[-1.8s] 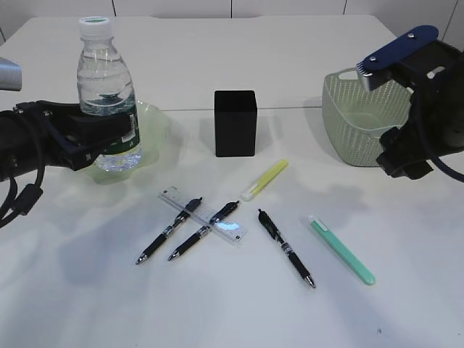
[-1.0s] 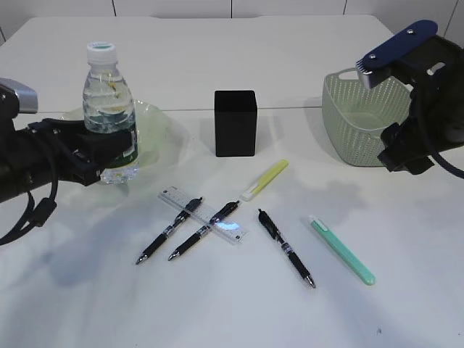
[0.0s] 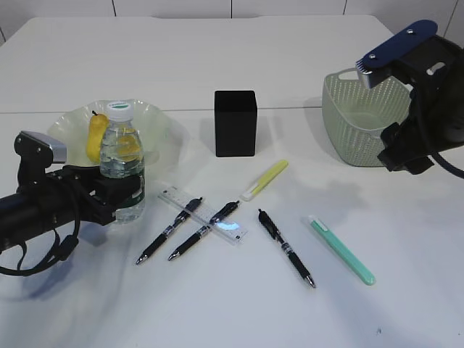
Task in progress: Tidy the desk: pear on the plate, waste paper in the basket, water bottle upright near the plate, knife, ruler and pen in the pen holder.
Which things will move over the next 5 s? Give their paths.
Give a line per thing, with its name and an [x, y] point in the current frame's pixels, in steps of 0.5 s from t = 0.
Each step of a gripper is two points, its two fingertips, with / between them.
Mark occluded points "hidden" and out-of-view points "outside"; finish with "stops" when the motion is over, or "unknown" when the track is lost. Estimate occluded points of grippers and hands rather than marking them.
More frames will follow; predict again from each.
robot's left gripper: [120, 177]/[138, 186] [121, 177]/[140, 186] [116, 173]/[141, 186] [115, 150]/[140, 165] [97, 104]/[126, 119] [63, 47]/[98, 62] [19, 53]/[60, 62] outside/[2, 126] outside outside outside
robot's right gripper: [394, 163]/[429, 137] [394, 163]/[429, 137] [395, 162]/[430, 135] [396, 163]/[431, 136] [397, 164]/[432, 136] [397, 164]/[432, 136] [397, 164]/[432, 136] [397, 165]/[432, 138] [396, 171]/[432, 145] [389, 166]/[426, 143] [376, 176]/[413, 156]

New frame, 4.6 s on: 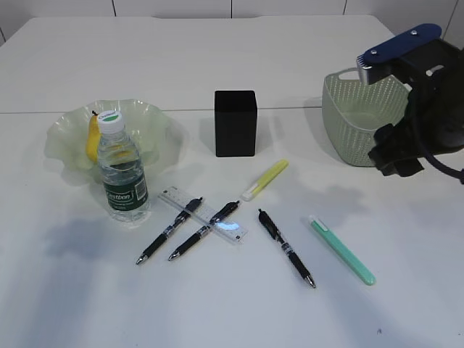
robot's right gripper: [386, 168]/[424, 146] [370, 171]/[407, 151] [338, 202]/[369, 184] [321, 231]/[349, 214] [314, 244]/[340, 229] [312, 239]/[335, 225] [311, 240]/[333, 227] [310, 239]/[332, 225] [313, 236]/[328, 227] [315, 234]/[325, 228] [316, 234]/[324, 229]

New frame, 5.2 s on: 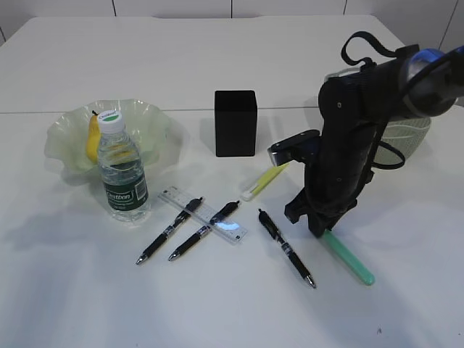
green utility knife: [341, 249] [325, 204] [299, 160] [274, 118] [261, 84] [252, 75] [248, 73] [246, 84] [245, 92] [233, 117] [233, 117]
robot's right gripper: [316, 232]/[323, 228] [304, 190]/[311, 186] [285, 137]/[292, 133] [261, 96]/[269, 93] [251, 55]/[260, 53] [246, 44]/[255, 42] [245, 44]/[253, 44] [244, 62]/[252, 62] [243, 66]/[253, 65] [241, 67]/[254, 66] [242, 58]/[256, 57]

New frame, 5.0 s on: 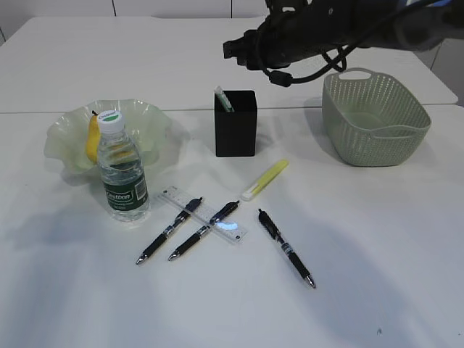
robot's right gripper: [242, 60]/[255, 59] [254, 61]/[269, 60] [298, 102]/[309, 93] [304, 136]/[307, 124] [298, 133]/[296, 120] [274, 173]/[266, 162] [262, 177]/[253, 166] [276, 183]/[268, 172] [273, 185]/[264, 174] [270, 186]/[262, 175] [270, 189]/[262, 178]

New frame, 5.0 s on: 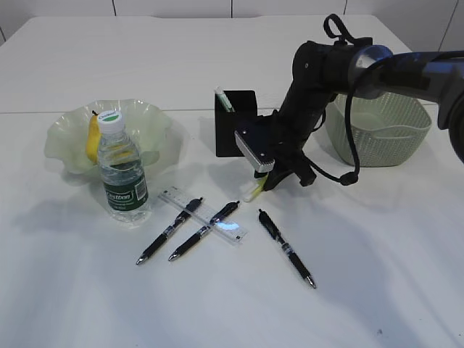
yellow utility knife: [265, 181] [267, 183] [269, 184] [270, 186] [270, 187] [270, 188] [270, 188] [271, 179] [273, 159] [288, 129] [284, 92]
robot's right gripper: [270, 188]/[262, 177] [273, 191]/[265, 181] [271, 188]/[265, 179] [272, 189]/[267, 183] [273, 191]/[266, 183] [273, 192]/[267, 184] [272, 191]/[268, 185] [272, 182]/[269, 176] [275, 162]/[273, 155] [279, 137]/[279, 131] [288, 96]/[290, 91]

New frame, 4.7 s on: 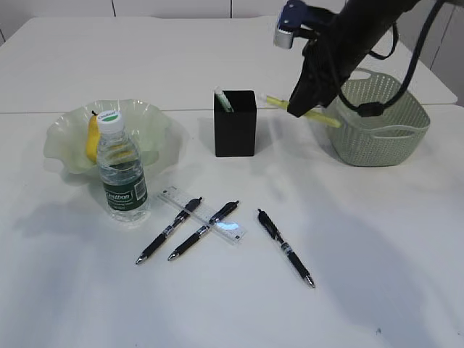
yellow utility knife: [300, 111] [271, 76] [241, 42] [239, 50] [237, 59] [235, 67] [235, 87] [234, 107] [233, 127] stops
robot's right gripper: [295, 112]/[296, 106] [268, 72]/[271, 67] [241, 43]/[245, 38] [233, 48]/[238, 45] [236, 46]/[241, 43] [234, 67]/[239, 64] [233, 83]/[238, 81] [232, 92]/[237, 89] [231, 91]/[237, 87] [228, 56]/[236, 52] [244, 40]/[253, 37]

